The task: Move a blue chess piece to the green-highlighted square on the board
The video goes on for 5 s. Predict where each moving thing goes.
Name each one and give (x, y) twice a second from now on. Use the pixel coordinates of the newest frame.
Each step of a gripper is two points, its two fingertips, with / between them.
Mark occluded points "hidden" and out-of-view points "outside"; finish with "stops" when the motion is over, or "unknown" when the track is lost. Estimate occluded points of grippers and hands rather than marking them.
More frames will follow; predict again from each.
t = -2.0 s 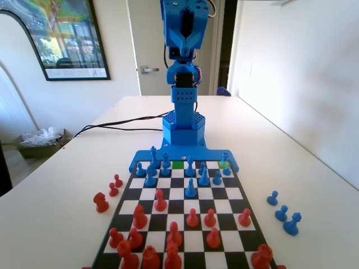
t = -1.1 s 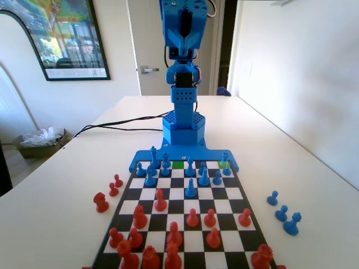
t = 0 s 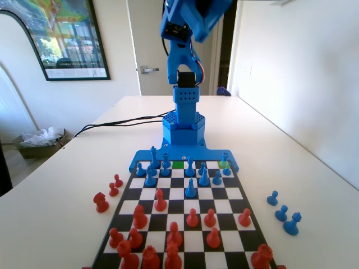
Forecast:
gripper: (204, 70)/(204, 69) (203, 112)/(204, 112) (227, 137)/(228, 137) (230, 159)/(233, 159) (227, 161)/(233, 161) (227, 162)/(233, 162) (226, 163)/(231, 163) (224, 165)/(229, 165) (222, 168)/(228, 168) (221, 170)/(224, 170) (218, 165)/(221, 165)

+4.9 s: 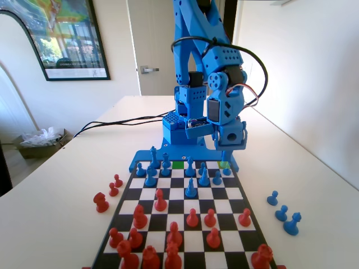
blue rook chess piece: (224, 161) (213, 151) (199, 145) (189, 142) (180, 143) (179, 148) (180, 154) (179, 158) (178, 160) stops
gripper: (219, 167)/(222, 167) (209, 158)/(212, 158) (194, 151)/(197, 152) (184, 149)/(187, 149) (178, 149)/(181, 150) (177, 156)/(180, 156) (178, 163)/(181, 164) (175, 166)/(178, 167) (177, 167)/(179, 167) stops

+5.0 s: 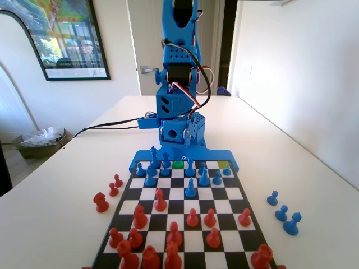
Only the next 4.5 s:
gripper: (177, 167)/(181, 169) (177, 165)/(183, 166) (176, 159)/(183, 161) (183, 141)/(183, 141) (196, 112)/(196, 112) (192, 86)/(192, 86) (190, 82)/(190, 82) (188, 79)/(188, 78) stops

